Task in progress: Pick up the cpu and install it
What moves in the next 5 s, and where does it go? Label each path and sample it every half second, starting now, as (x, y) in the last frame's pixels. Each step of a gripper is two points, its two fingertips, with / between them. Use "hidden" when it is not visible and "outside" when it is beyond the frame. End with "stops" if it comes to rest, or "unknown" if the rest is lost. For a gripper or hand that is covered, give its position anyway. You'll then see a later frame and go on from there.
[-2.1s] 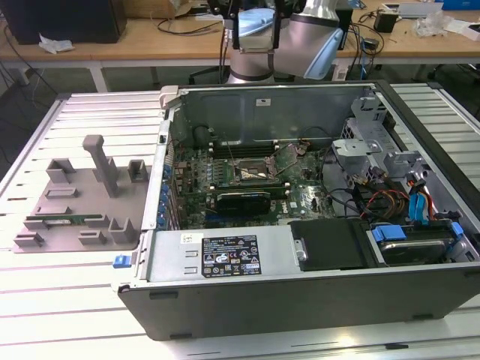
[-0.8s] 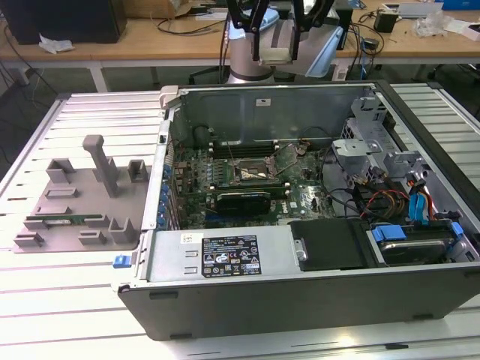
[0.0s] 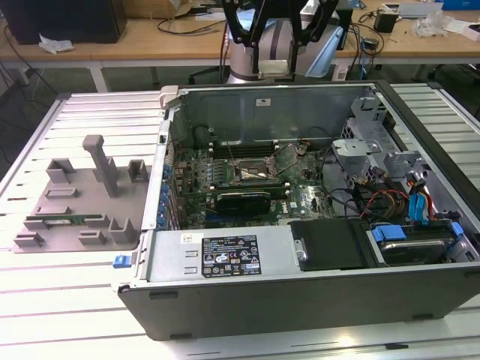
silver square CPU: (274, 69) (273, 77) (272, 85) (271, 93) (271, 99) (270, 106) (267, 111) (265, 116) (263, 120) (262, 124) (260, 127)
gripper: (291, 73)/(260, 73) (290, 81)/(259, 81) (289, 87)/(259, 87) (287, 96)/(258, 97) (286, 102)/(258, 102) (285, 109)/(257, 109) (282, 115)/(254, 115) (280, 118)/(252, 118) (277, 122)/(251, 122) (276, 126)/(250, 126) (273, 129)/(249, 130)

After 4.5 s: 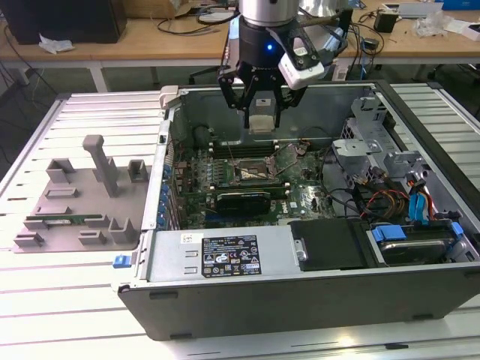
silver square CPU: (262, 124) (260, 127) (258, 131) (257, 135) (256, 139) (255, 144) (255, 149) stops
gripper: (276, 126)/(250, 126) (273, 129)/(249, 130) (271, 132)/(247, 132) (269, 137)/(246, 137) (269, 141)/(245, 141) (267, 151)/(245, 151) (267, 152)/(245, 152) stops

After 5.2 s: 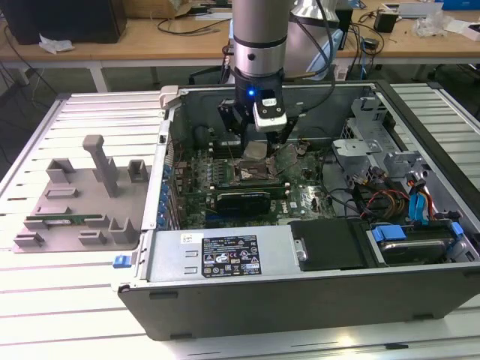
gripper: (269, 155)/(247, 150) (269, 157)/(248, 150) (268, 158)/(249, 150) (268, 159)/(250, 150) (267, 161)/(251, 150) (266, 162)/(253, 150) (265, 163)/(254, 150) (264, 164)/(255, 150) (263, 165)/(256, 150) stops

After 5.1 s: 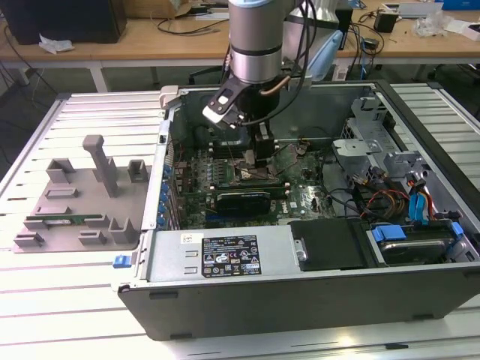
silver square CPU: (254, 157) (254, 159) (254, 161) (253, 163) (253, 165) stops
gripper: (260, 167)/(256, 152) (259, 169)/(255, 154) (257, 171)/(254, 156) (257, 172)/(254, 157) (255, 174)/(253, 160) (255, 176)/(253, 162) stops

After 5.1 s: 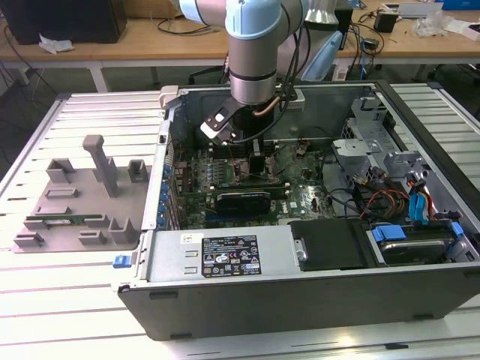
gripper: (255, 179)/(252, 164) (255, 179)/(253, 164) (255, 179)/(253, 164) (255, 179)/(253, 164) (255, 179)/(253, 162) (255, 176)/(253, 159) (255, 175)/(253, 158) (255, 173)/(254, 161) stops

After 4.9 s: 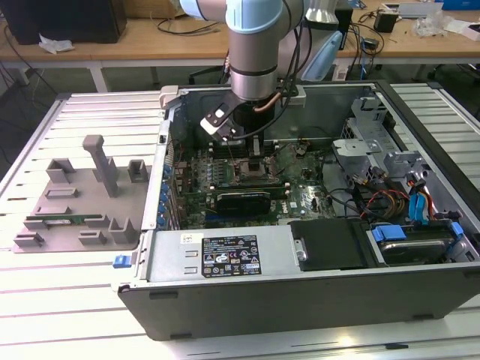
gripper: (254, 169)/(254, 169) (254, 170)/(254, 169) (254, 169)/(254, 169) (255, 169)/(255, 169) (255, 169)/(255, 169) (255, 166)/(255, 166) (256, 158)/(256, 158) (256, 150)/(256, 150) stops

